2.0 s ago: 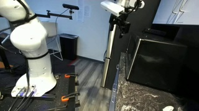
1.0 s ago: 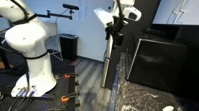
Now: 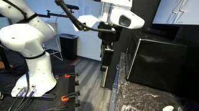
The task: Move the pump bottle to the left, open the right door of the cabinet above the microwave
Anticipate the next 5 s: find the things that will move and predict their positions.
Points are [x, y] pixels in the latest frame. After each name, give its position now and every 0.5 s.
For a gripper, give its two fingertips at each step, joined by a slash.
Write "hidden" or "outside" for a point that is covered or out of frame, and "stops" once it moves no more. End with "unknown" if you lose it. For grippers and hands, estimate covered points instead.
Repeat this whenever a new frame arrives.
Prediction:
green pump bottle: [168, 109] [168, 109] [168, 109] [168, 109] hidden hidden hidden hidden hidden hidden [147, 107]
gripper: [104, 71]/[103, 58] [105, 71]/[104, 58] [110, 81]/[109, 65] [117, 108]/[114, 85] outside/[127, 106] outside/[127, 108] outside outside outside outside [153, 108]/[145, 100]

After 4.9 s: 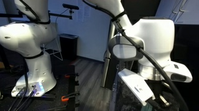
green pump bottle: [149, 109] [143, 102] [141, 96] [145, 91] [148, 93] [150, 95] [149, 94] stops
gripper: outside/[147, 104] [147, 102]/[140, 94] [145, 103]/[138, 95] [148, 91]/[142, 86] [153, 96]/[147, 91] [153, 99]/[148, 92] [152, 93]/[142, 82] [152, 83]/[141, 74] [155, 73]/[142, 66] [157, 58]/[143, 56] [156, 45]/[141, 45]

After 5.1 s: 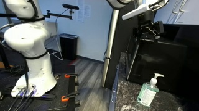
gripper: [156, 44]/[140, 45] [155, 39]/[140, 41] [149, 11]/[135, 20] [166, 3]/[150, 15] [180, 6]/[165, 18] [180, 7]/[166, 19] [175, 5]/[164, 15] [172, 4]/[164, 12] [172, 4]/[164, 12] [172, 4]/[164, 12] [173, 2]/[165, 11]

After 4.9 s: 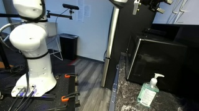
white cabinet door with metal handle: [190, 12] [190, 12] [190, 12] [190, 12] [190, 12] [190, 12] [190, 12] [189, 12] [186, 12] [183, 12] [180, 12]
gripper: [172, 3]/[164, 12] outside/[171, 8] outside/[178, 7] [191, 0]/[180, 6] [190, 4]/[179, 8] [186, 7]/[183, 8] [184, 7]/[183, 7] [182, 7]/[181, 7] [176, 7]/[175, 7] [171, 6]/[170, 6] [165, 5]/[164, 5]

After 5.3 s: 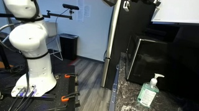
white cabinet door with metal handle: [177, 11] [173, 11] [169, 10] [165, 10] stops
gripper: [160, 4]/[159, 5] [152, 3]/[152, 3] [144, 1]/[144, 1] outside outside outside outside outside outside/[131, 3] [124, 0]/[127, 4] [120, 2]/[123, 6]

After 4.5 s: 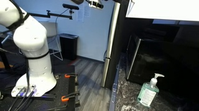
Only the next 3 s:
gripper: [123, 0]/[127, 4] [120, 2]/[123, 6] [120, 5]/[122, 8] [114, 18]/[114, 18] [108, 34]/[108, 32] [104, 47]/[104, 43] [102, 51]/[102, 48]

